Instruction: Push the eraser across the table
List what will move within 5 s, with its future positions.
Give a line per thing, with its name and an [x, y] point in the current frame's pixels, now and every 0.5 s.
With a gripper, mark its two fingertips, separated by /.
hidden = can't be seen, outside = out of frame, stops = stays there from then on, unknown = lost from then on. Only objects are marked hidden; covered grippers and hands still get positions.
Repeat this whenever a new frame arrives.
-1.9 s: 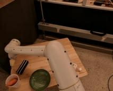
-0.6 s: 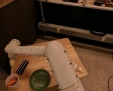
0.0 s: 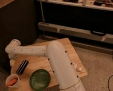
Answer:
black eraser with white stripes: [22, 67] [22, 67] [22, 67] [22, 67] [22, 67] [23, 67] [25, 68] stops
robot's right gripper: [11, 65]/[13, 54] [16, 64]/[17, 60] [15, 62]/[15, 62] [13, 62]/[13, 62] [16, 64]/[16, 63] [17, 65]/[18, 64] [21, 65]/[21, 65] stops

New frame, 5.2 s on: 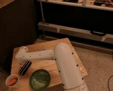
black eraser with white stripes: [25, 68] [27, 68] [29, 68] [32, 69] [33, 69] stops
robot's right gripper: [21, 66]/[22, 64] [21, 66]/[22, 64] [21, 67]/[22, 64] [27, 67]/[28, 64] [31, 64]/[32, 62] [25, 65]/[27, 63] [22, 69]/[23, 66] [25, 73]/[26, 71] [23, 76]/[24, 73] [22, 77]/[23, 74] [24, 77]/[25, 74]

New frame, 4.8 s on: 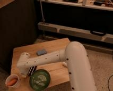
black eraser with white stripes: [33, 69] [33, 69] [35, 66] [38, 63] [40, 60] [39, 59] [39, 59] [39, 59] [39, 59] [40, 59] [41, 59]
robot's right gripper: [23, 77]/[24, 74] [25, 76]/[26, 73] [27, 74]/[28, 71] [32, 71]/[33, 68] [37, 67]/[39, 64] [40, 65]/[41, 62] [30, 65]/[31, 62] [23, 62]/[24, 60] [28, 60]/[29, 58] [31, 58]/[32, 56] [34, 58]/[35, 56]

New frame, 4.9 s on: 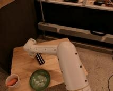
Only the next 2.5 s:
black eraser with white stripes: [40, 59] [42, 59] [44, 59] [44, 59] [46, 59] [48, 59]
robot's right gripper: [33, 58]/[34, 55] [38, 59]/[39, 57] [35, 59]/[37, 57] [32, 60]/[33, 58] [39, 62]/[40, 59] [46, 59]/[47, 57]

